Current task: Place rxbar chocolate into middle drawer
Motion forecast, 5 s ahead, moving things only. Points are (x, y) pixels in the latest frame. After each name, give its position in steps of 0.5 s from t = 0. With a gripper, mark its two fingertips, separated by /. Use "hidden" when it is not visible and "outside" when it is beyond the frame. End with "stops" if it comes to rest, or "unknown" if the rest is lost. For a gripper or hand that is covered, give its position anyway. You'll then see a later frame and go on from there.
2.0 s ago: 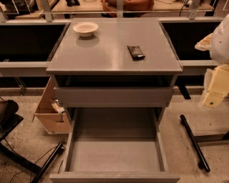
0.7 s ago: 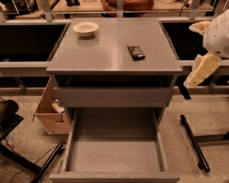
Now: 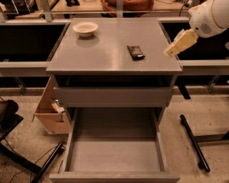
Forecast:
black rxbar chocolate bar: (136, 53) (136, 53) (136, 53) (136, 53) (136, 53) (136, 53) (136, 53) (136, 53) (136, 53) (140, 50) (141, 50)
robot gripper with yellow fingers: (166, 54)/(189, 11) (162, 49)/(188, 10) (159, 44)/(187, 9) (151, 43)/(178, 13) (144, 41)/(168, 17) (136, 41)/(160, 21) (129, 44)/(155, 26) (126, 49)/(155, 34) (128, 55)/(157, 48) (136, 53)/(152, 48) (138, 52)/(148, 48)

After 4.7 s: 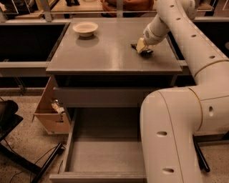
black rxbar chocolate bar: (142, 49) (141, 50) (147, 44) (157, 34) (166, 25) (176, 30) (173, 53) (169, 67) (167, 68) (162, 80) (156, 93)
robot gripper with yellow fingers: (138, 52)/(149, 48) (137, 52)/(148, 48) (143, 46)/(153, 42) (153, 38)/(160, 32) (163, 29)/(167, 22) (172, 36)/(176, 28) (169, 59)/(173, 51) (166, 72)/(170, 65) (164, 73)/(169, 65) (159, 86)/(163, 78) (154, 100)/(158, 91)

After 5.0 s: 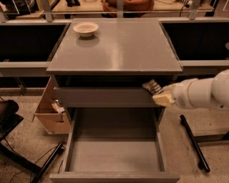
black rxbar chocolate bar: (156, 93) (147, 106) (138, 119) (136, 122) (131, 129) (127, 134) (125, 135) (125, 136) (124, 141) (124, 145) (124, 145)
robot gripper with yellow fingers: (154, 100)/(158, 91) (144, 112)/(148, 104) (135, 124)/(139, 118) (132, 127)/(137, 120) (127, 134)/(131, 127) (124, 138)/(128, 132) (123, 140)/(127, 133) (122, 141)/(127, 134) (121, 146)/(132, 131) (120, 149)/(138, 127) (120, 148)/(138, 125)

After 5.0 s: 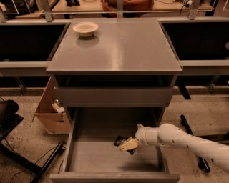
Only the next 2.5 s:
robot gripper with yellow fingers: (120, 148)/(138, 125) (125, 145)/(143, 120) (130, 142)/(149, 115) (133, 140)/(152, 112) (133, 140)/(152, 110) (143, 132)/(158, 99)

